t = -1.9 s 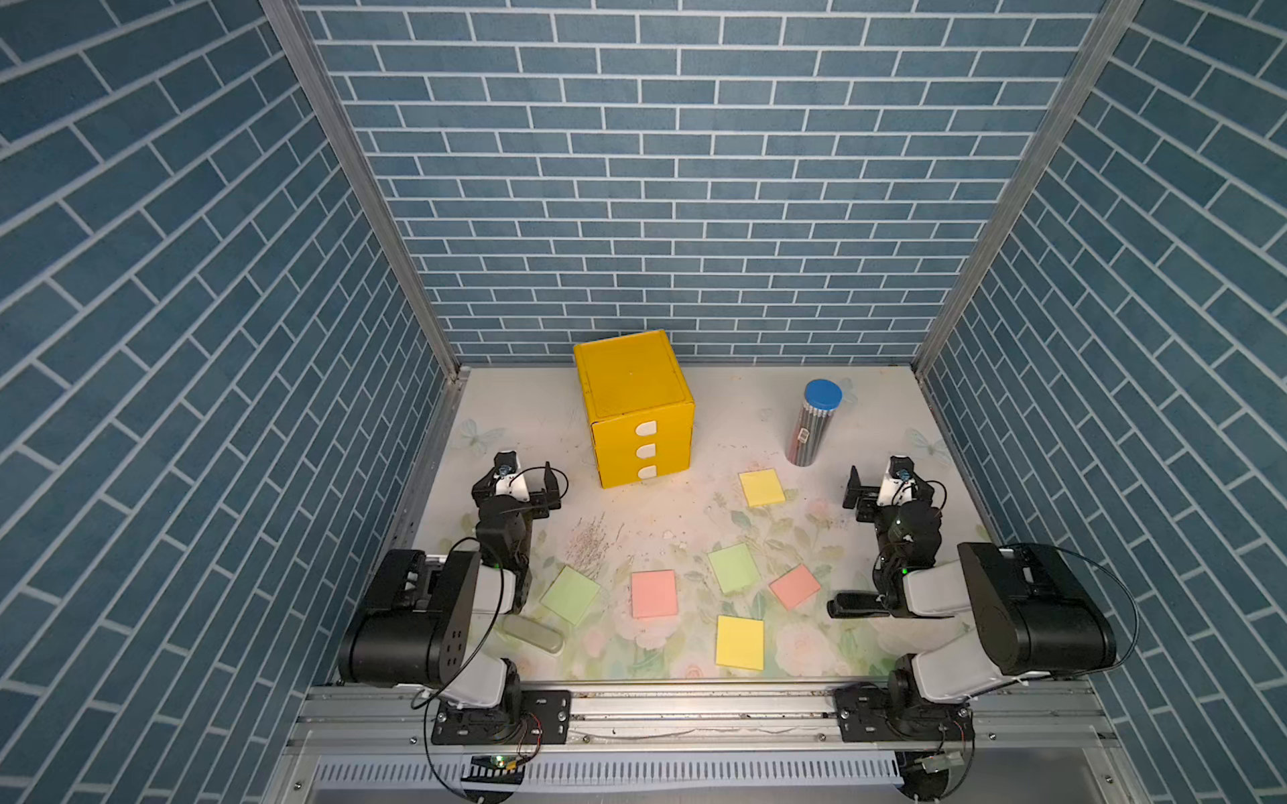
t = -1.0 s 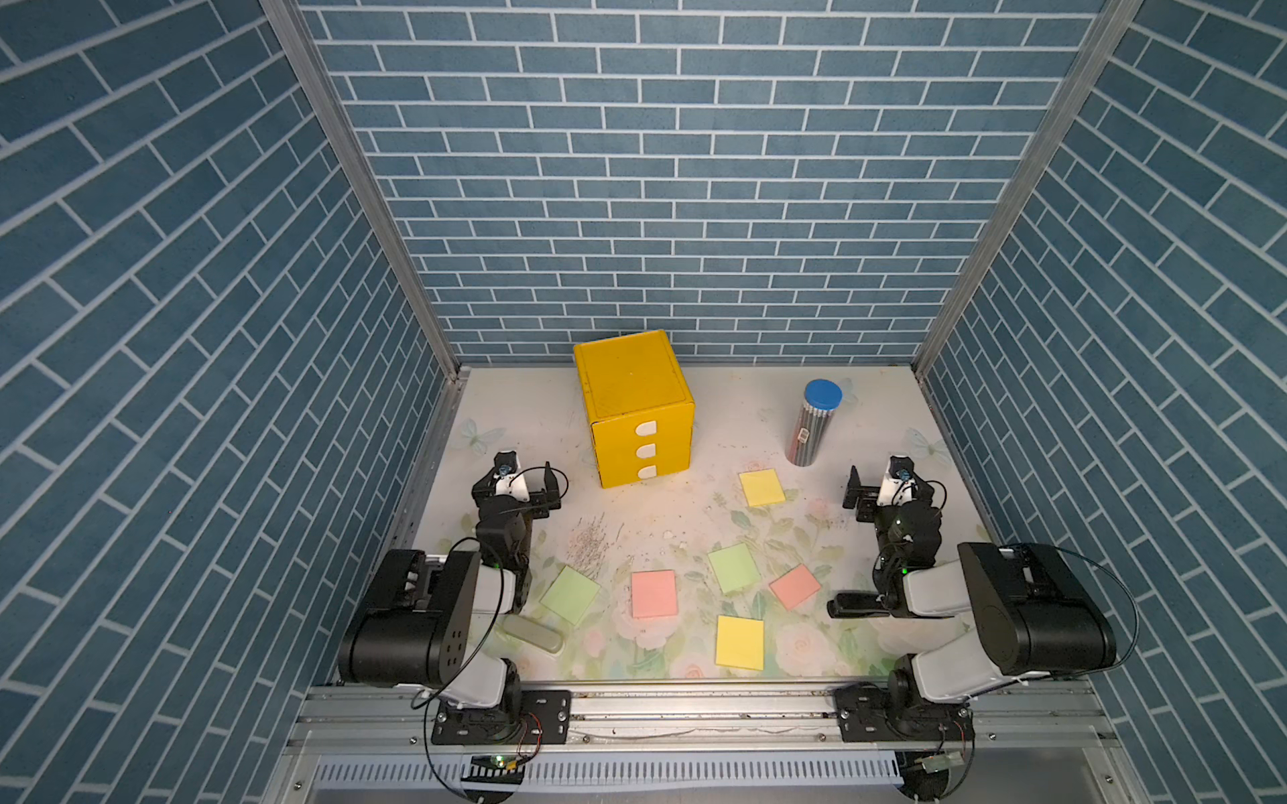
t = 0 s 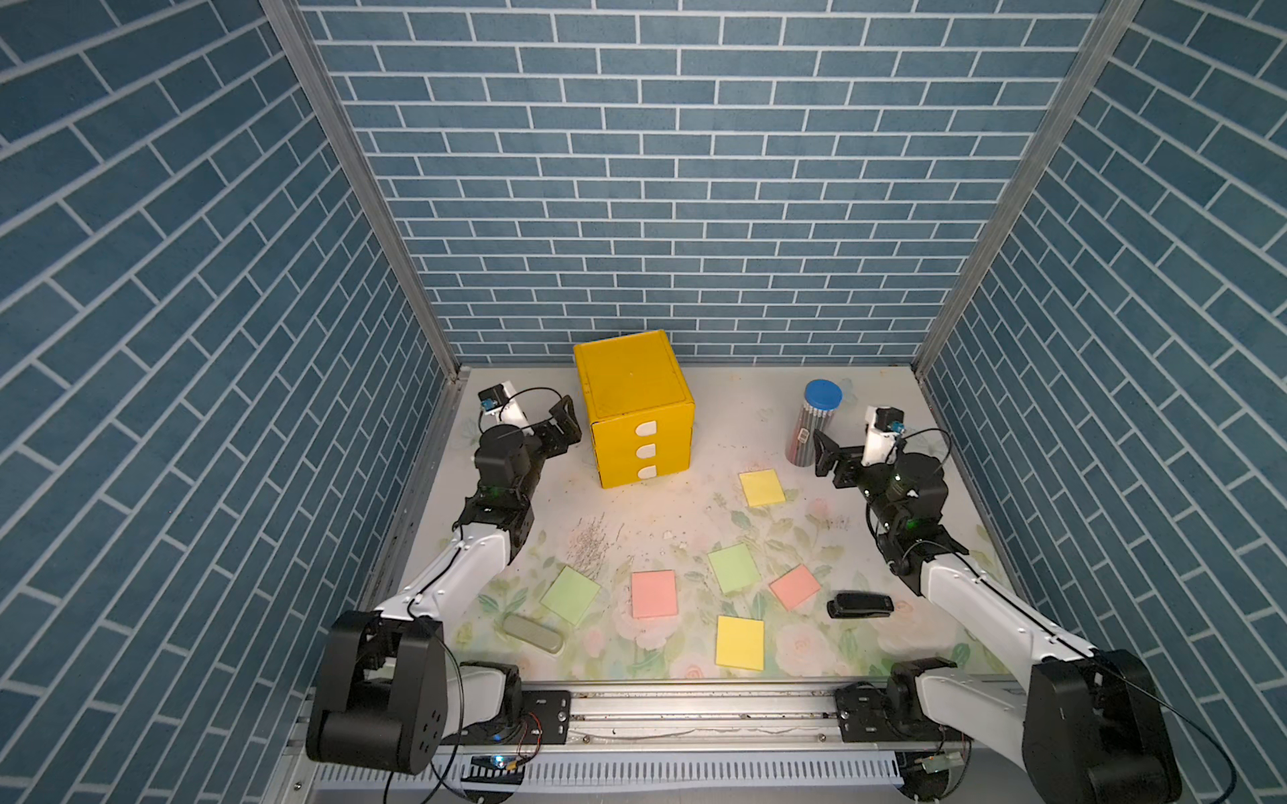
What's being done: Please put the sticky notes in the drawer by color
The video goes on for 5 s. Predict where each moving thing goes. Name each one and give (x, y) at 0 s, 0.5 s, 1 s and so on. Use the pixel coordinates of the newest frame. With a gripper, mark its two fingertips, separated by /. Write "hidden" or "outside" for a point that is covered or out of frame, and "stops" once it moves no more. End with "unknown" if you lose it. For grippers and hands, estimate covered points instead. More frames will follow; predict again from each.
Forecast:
robot's left gripper: (525, 414)/(569, 399) (560, 387)/(597, 373) (568, 392)/(599, 380) (588, 388)/(617, 377) (597, 399)/(630, 389) (578, 381)/(617, 370) (586, 392)/(617, 382) (595, 389)/(624, 380) stops
robot's right gripper: (817, 431)/(865, 428) (732, 406)/(775, 393) (670, 371)/(703, 364) (664, 406)/(692, 398) (673, 418)/(700, 409) (684, 425)/(713, 409) (660, 448)/(674, 417) (651, 465)/(660, 432) (652, 469)/(658, 436) (655, 468)/(657, 445) (661, 517)/(662, 492)

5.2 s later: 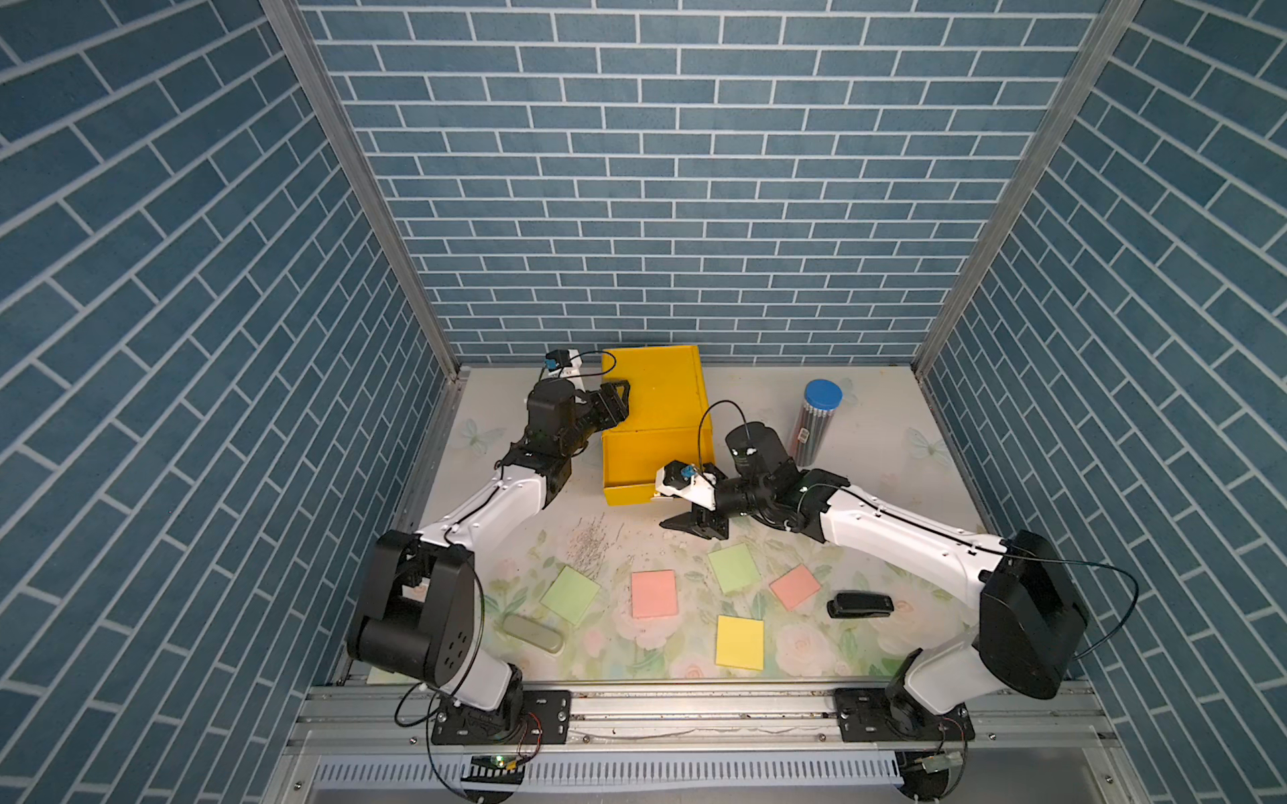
yellow sticky note pad: hidden hidden hidden (762, 486) (762, 486) (762, 486) (762, 486) (761, 488) (761, 489) (761, 470) (729, 419)
robot's left gripper: (601, 394)/(629, 385) (601, 398)/(635, 387) (600, 399)/(633, 387) (586, 390)/(627, 380) (576, 418)/(619, 409) (573, 425)/(617, 417) stops
robot's right gripper: (660, 527)/(662, 499) (656, 530)/(660, 498) (661, 517)/(667, 487) (716, 458)/(738, 430) (756, 501)/(801, 493) (747, 503)/(792, 498) (740, 487)/(783, 481) (739, 495)/(780, 486) (744, 494)/(777, 486) (748, 481)/(783, 473) (716, 425)/(753, 412)

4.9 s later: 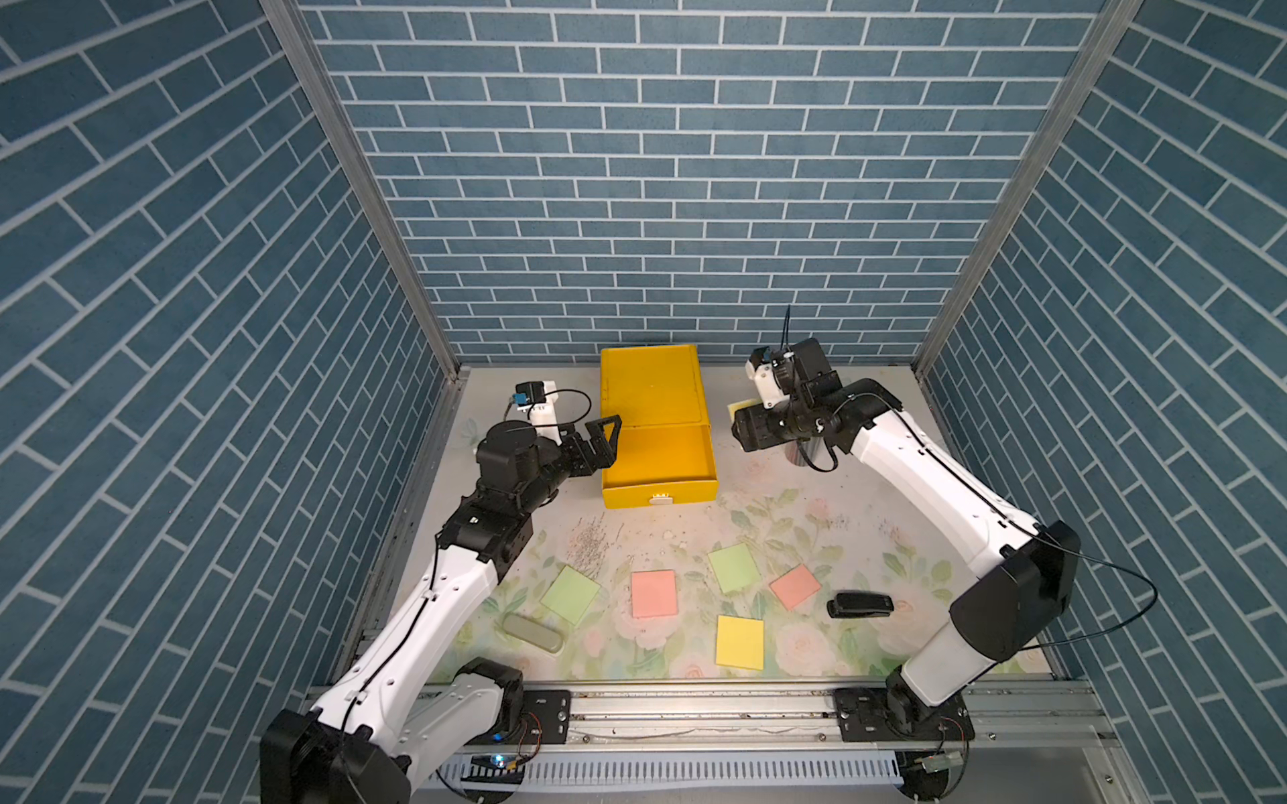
yellow sticky note pad: (746, 414) (660, 438) (668, 454) (675, 458) (668, 459) (660, 461) stops
robot's left gripper: (576, 426)/(619, 420) (574, 431)/(617, 423) (577, 433)/(619, 425) (580, 434)/(622, 426) (580, 434)/(622, 427) (579, 434)/(622, 427) (576, 459)/(621, 459) (601, 499)/(636, 508) (602, 510)/(638, 517) (616, 532)/(652, 546) (608, 531)/(647, 543)
robot's right gripper: (733, 432)/(770, 421) (649, 456)/(681, 439) (653, 457)/(685, 444) (653, 460)/(687, 444) (642, 464)/(678, 446) (635, 459)/(673, 440) (729, 500)/(769, 480) (736, 649)/(781, 634) (718, 657)/(767, 646) (701, 651)/(753, 637) (709, 659)/(756, 639)

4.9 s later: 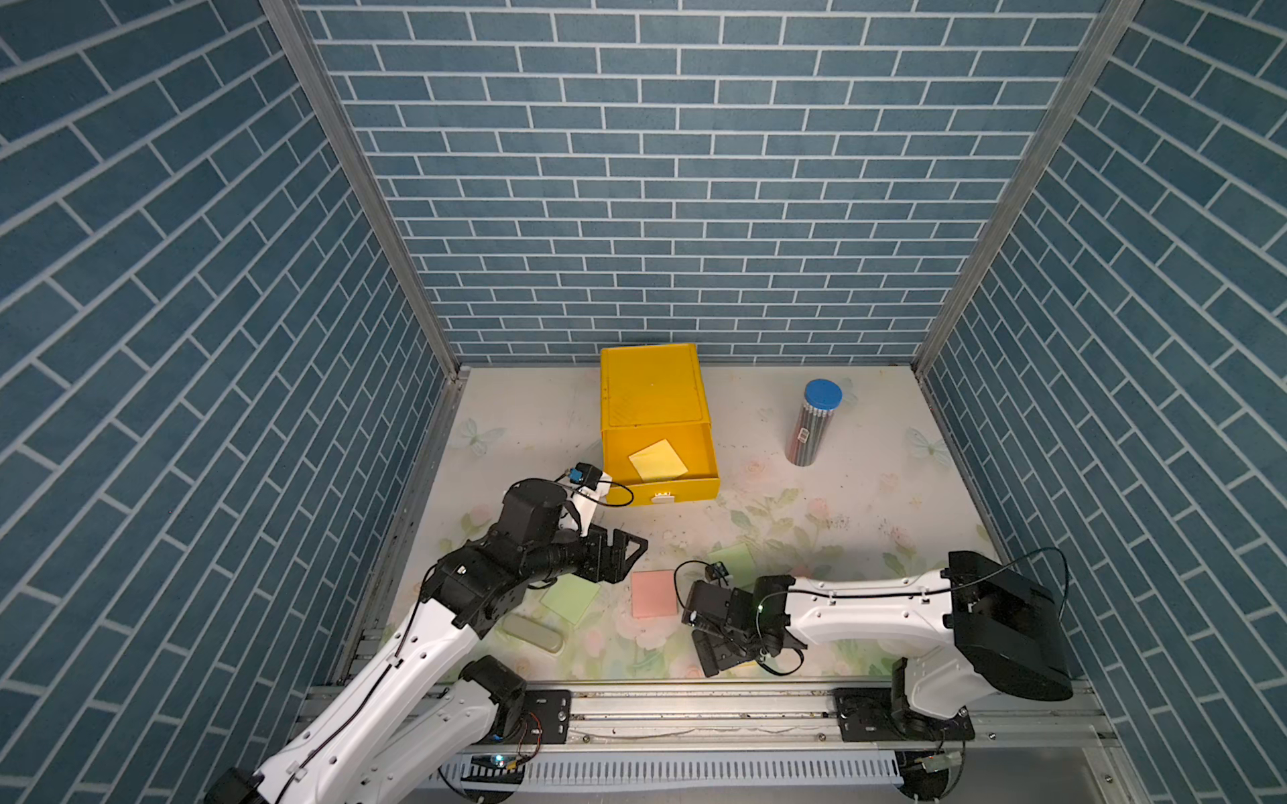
yellow sticky note pad: (736, 643) hidden hidden (684, 460) hidden hidden (637, 462) (637, 462) hidden hidden hidden
robot's left gripper: (609, 533)/(647, 546) (607, 526)/(647, 538) (600, 487)/(643, 496) (584, 448)/(628, 448) (557, 434)/(598, 426) (568, 435)/(608, 427) (579, 429)/(616, 419) (594, 414)/(617, 408) stops
robot's right gripper: (708, 657)/(755, 639) (713, 657)/(755, 638) (719, 604)/(761, 590) (662, 479)/(705, 463) (613, 466)/(650, 447) (622, 474)/(661, 453) (627, 467)/(668, 446) (648, 527)/(670, 510) (623, 469)/(647, 448) (625, 472)/(646, 448) (673, 511)/(685, 455)

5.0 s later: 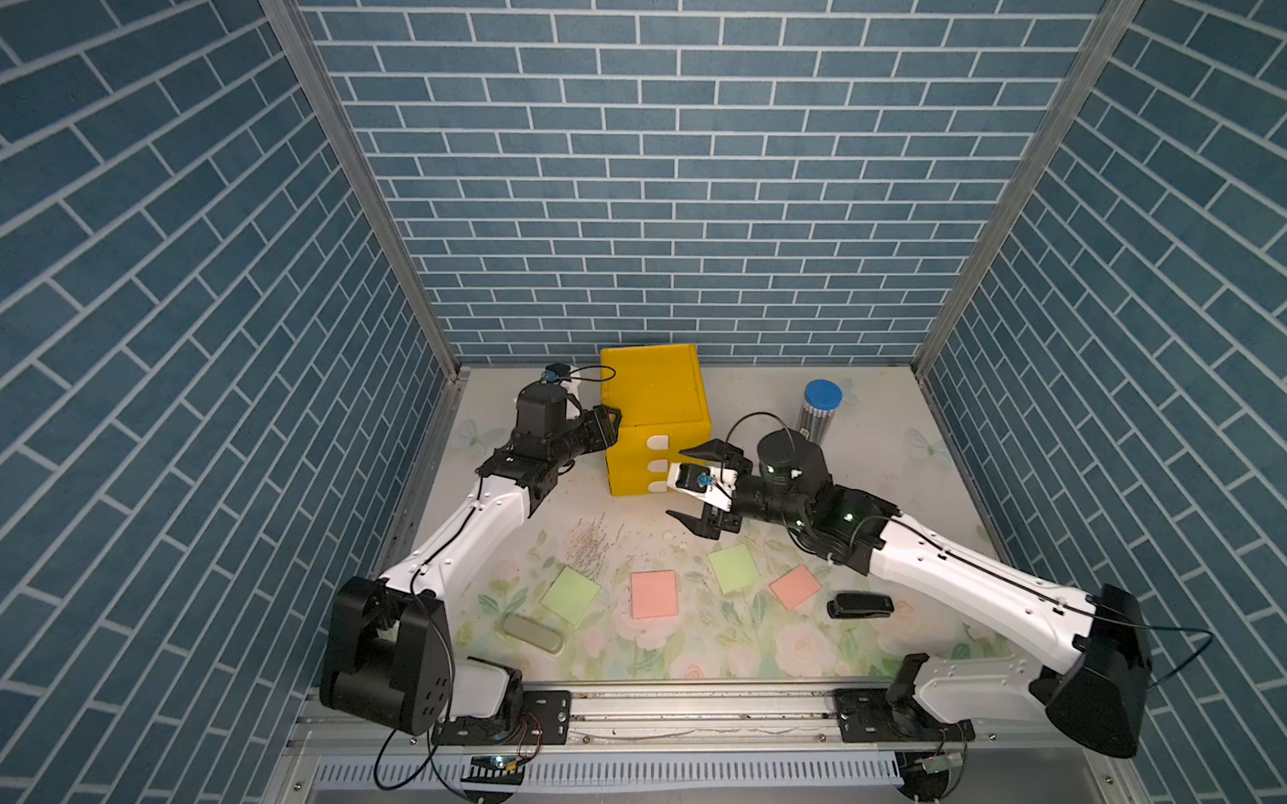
robot's right gripper: (669, 509)/(682, 454) (675, 505)/(677, 460) (663, 501)/(662, 460) (661, 498)/(659, 460) (662, 525)/(660, 492) (665, 566)/(663, 532) (662, 566)/(661, 529) (661, 536)/(670, 497) (724, 528)/(766, 503) (725, 573)/(769, 553) (714, 581)/(755, 562)

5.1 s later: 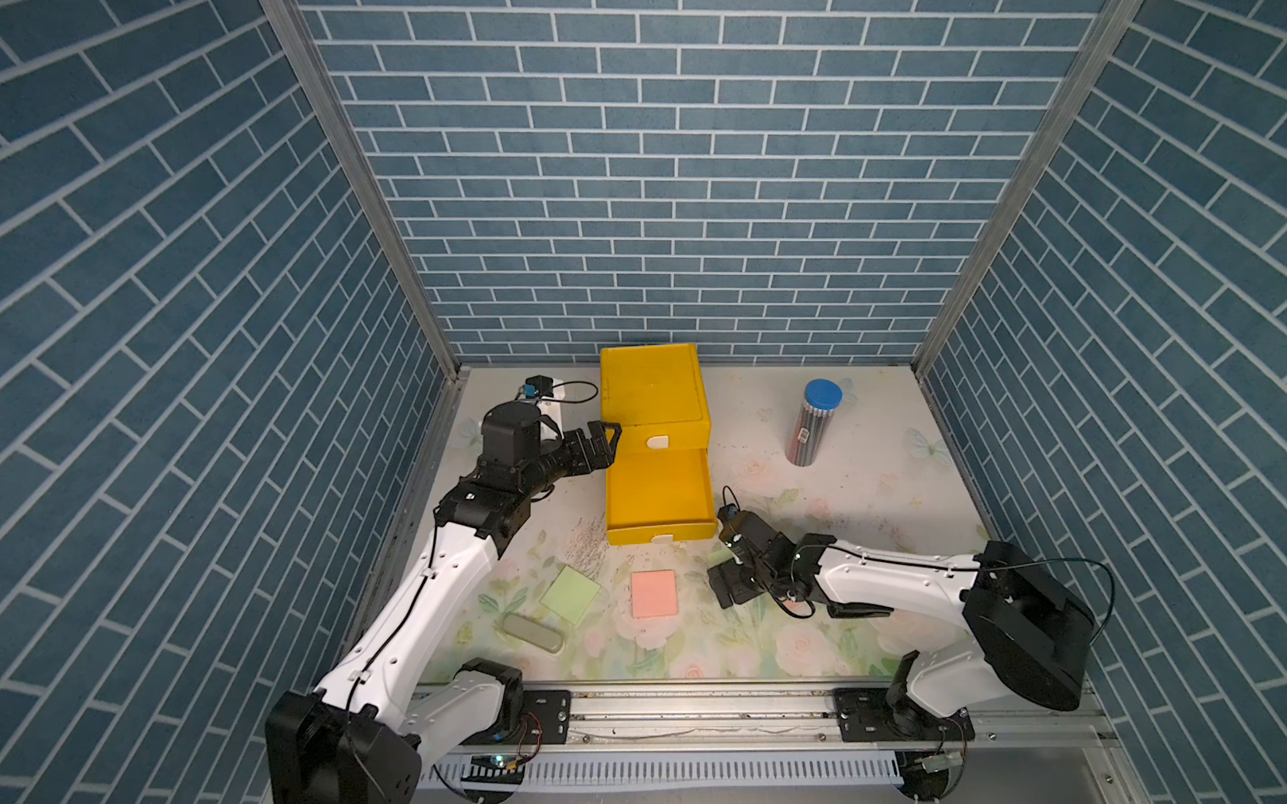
green sticky note pad: (734, 567) (730, 567) (731, 567) (739, 567) (749, 541) (720, 502) (664, 493) stops
robot's left gripper: (576, 435)/(620, 428) (578, 434)/(621, 427) (577, 434)/(620, 428) (576, 435)/(620, 429) (573, 439)/(618, 432) (554, 445)/(601, 435) (531, 481)/(581, 470) (535, 554)/(587, 540) (542, 514)/(595, 502) (543, 579)/(597, 569) (544, 596)/(597, 581)
robot's right gripper: (711, 584)/(752, 564) (722, 586)/(763, 567) (718, 581)/(758, 563) (728, 580)/(760, 565) (739, 557)/(774, 544) (711, 501)/(747, 487) (653, 506)/(688, 485) (639, 498)/(677, 473) (656, 495)/(691, 468) (681, 512)/(717, 484) (690, 508)/(724, 480)

